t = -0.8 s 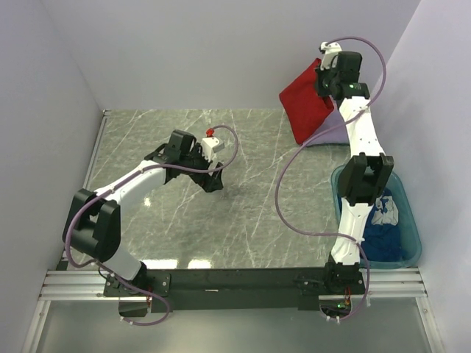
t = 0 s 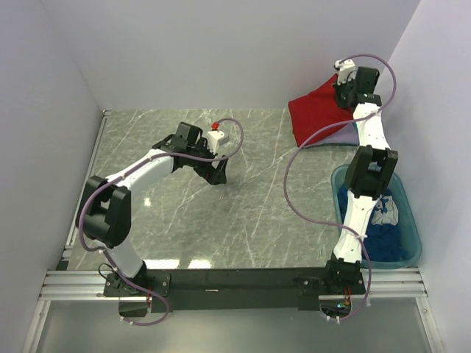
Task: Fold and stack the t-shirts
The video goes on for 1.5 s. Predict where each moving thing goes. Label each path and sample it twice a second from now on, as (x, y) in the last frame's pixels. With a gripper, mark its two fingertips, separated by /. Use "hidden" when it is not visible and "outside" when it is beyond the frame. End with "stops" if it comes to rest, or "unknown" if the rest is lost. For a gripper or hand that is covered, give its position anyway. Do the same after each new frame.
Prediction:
red folded t-shirt: (321, 112) (324, 119) stops
robot's left gripper: (213, 168)/(226, 181) (212, 166)/(226, 179) (199, 162)/(215, 172) (183, 149)/(202, 155)
robot's right gripper: (335, 98)/(335, 98) (335, 102)/(354, 96) (331, 89)/(351, 88) (289, 129)/(306, 124)

